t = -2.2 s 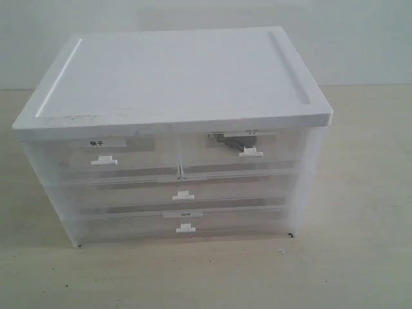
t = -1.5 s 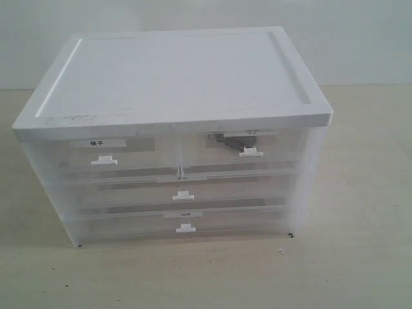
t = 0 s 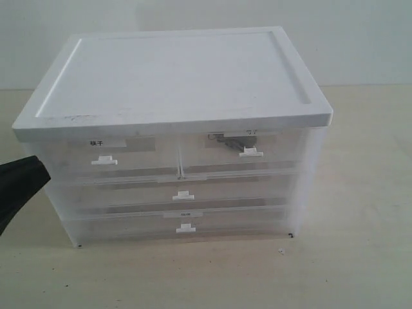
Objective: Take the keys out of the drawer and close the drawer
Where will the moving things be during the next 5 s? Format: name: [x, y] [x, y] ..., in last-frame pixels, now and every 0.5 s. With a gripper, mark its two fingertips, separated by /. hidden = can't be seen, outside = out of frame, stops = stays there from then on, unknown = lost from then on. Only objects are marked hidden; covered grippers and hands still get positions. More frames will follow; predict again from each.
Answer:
robot's left gripper: [47, 159]/[50, 161] [67, 167]/[69, 168] [49, 153]/[52, 155] [51, 151]/[54, 152] [53, 153]/[55, 154] [56, 155]/[59, 157] [58, 156]/[60, 157] [60, 157]/[63, 158] stops
robot's right gripper: outside outside [198, 30]/[198, 30] [233, 135]/[233, 135] [261, 174]/[261, 167] [252, 181]/[252, 157] [248, 166]/[248, 141] [256, 167]/[255, 143] [260, 161]/[260, 137] [259, 169]/[259, 145] [264, 163]/[263, 139]

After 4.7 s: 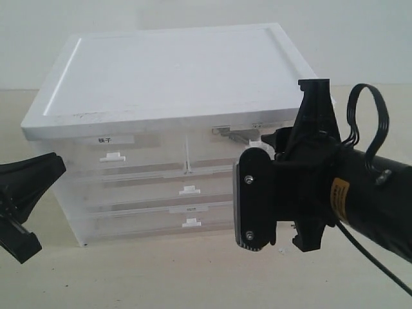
robot's right gripper: [266, 164]/[266, 140] [253, 154]/[255, 129] [256, 161]/[256, 136] [263, 161]/[263, 137] [257, 154]/[258, 130] [265, 157]/[265, 135] [267, 142]/[267, 141] [273, 152]/[273, 151] [265, 168]/[266, 138] [258, 167]/[258, 138] [263, 159]/[264, 130]

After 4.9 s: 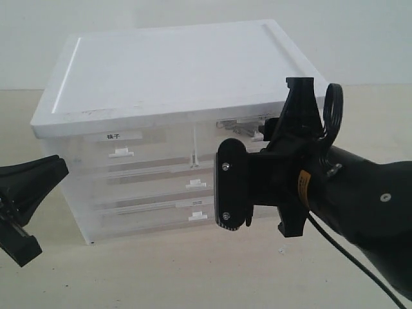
bunch of keys with blue fob: [243, 127] [244, 131] [247, 140] [251, 155] [251, 159] [251, 159] [251, 159] [251, 159] [252, 161] [254, 164] [270, 164]
small clear plastic drawer: [256, 131] [261, 141] [269, 155] [276, 167] [277, 169] [277, 169] [277, 169] [278, 170] [279, 171] [281, 172] [282, 170]
robot's left gripper: [65, 160]/[67, 162] [65, 160]/[67, 162] [65, 160]/[67, 162] [65, 160]/[67, 162] [65, 160]/[67, 162] [65, 160]/[67, 162] [68, 163]/[70, 165] [71, 166]/[73, 168] stops
robot's right gripper: [263, 159]/[264, 130] [266, 144]/[266, 143] [278, 173]/[278, 172] [286, 203]/[286, 202] [262, 260]/[257, 207] [232, 250]/[242, 186] [293, 147]/[322, 111] [254, 165]/[281, 135] [233, 176]/[258, 146] [238, 176]/[260, 155] [273, 116]/[273, 116]

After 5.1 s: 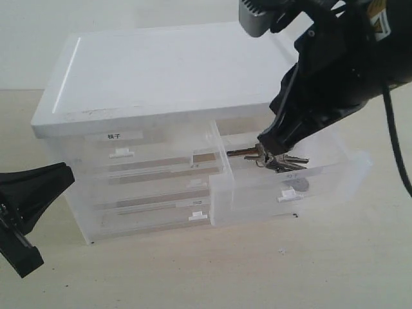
bunch of keys with blue fob: [274, 164] [274, 165] [276, 167] [283, 143] [253, 100] [203, 126] [182, 153] [183, 168] [186, 179] [198, 240] [201, 256]
robot's left gripper: [71, 167]/[74, 169] [71, 168]/[74, 169] [71, 168]/[74, 169] [71, 168]/[74, 169] [71, 168]/[74, 169] [71, 168]/[74, 169] [71, 167]/[74, 169] [71, 167]/[74, 169] [71, 168]/[74, 169] [72, 168]/[74, 169] [95, 189]/[97, 191]
robot's right gripper: [276, 111]/[276, 110] [255, 172]/[281, 147] [259, 172]/[268, 162] [273, 127]/[278, 121] [255, 71]/[261, 65] [188, 94]/[193, 87] [169, 142]/[174, 136] [171, 148]/[176, 141] [176, 164]/[180, 158] [171, 171]/[185, 149] [165, 155]/[181, 132]

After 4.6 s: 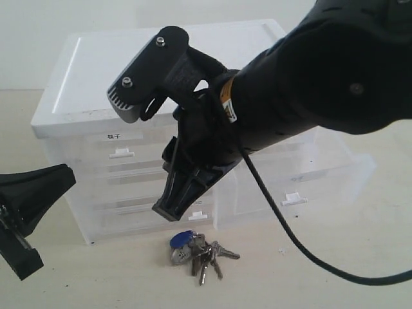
small clear plastic drawer: [286, 173] [285, 170] [284, 167] [280, 163] [268, 148] [265, 143] [262, 138] [258, 132] [253, 126] stops
robot's left gripper: [74, 170]/[76, 171] [101, 197]/[103, 200] [238, 234]/[239, 239] [274, 179]/[276, 181] [274, 140]/[277, 142] [261, 130]/[264, 132] [261, 127]/[263, 129] [256, 139]/[258, 142] [244, 123]/[246, 126] [279, 147]/[281, 150] [65, 28]/[69, 29]
robot's right gripper: [170, 170]/[185, 147] [165, 136]/[182, 113] [226, 61]/[226, 60] [268, 43]/[268, 43] [271, 38]/[271, 38] [270, 40]/[270, 39] [270, 40]/[270, 40] [270, 40]/[270, 40] [271, 41]/[271, 41] [284, 35]/[285, 34] [389, 22]/[389, 22]

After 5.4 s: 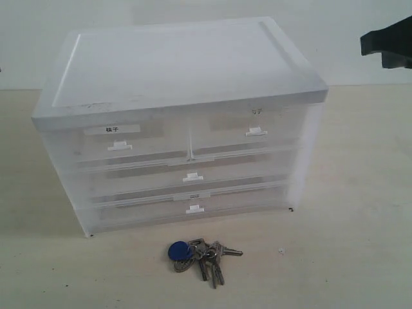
small clear plastic drawer: [252, 125] [252, 125] [243, 130] [249, 132] [259, 131] [254, 134] [245, 140] stops
white plastic drawer cabinet: [180, 122] [180, 122] [173, 124] [180, 124] [189, 124] [184, 125] [176, 127] stops
robot's left gripper: outside [39, 84]/[41, 83] [35, 75]/[38, 75] [49, 74]/[51, 74] [47, 76]/[49, 75] [55, 92]/[57, 91] [50, 93]/[53, 92] [26, 65]/[28, 64] outside outside outside
robot's right gripper: [380, 63]/[380, 63] [332, 77]/[332, 77] [304, 101]/[304, 101] [317, 113]/[317, 113] [357, 85]/[357, 85] [325, 109]/[325, 109] [323, 104]/[323, 104] [330, 84]/[330, 84] outside outside outside

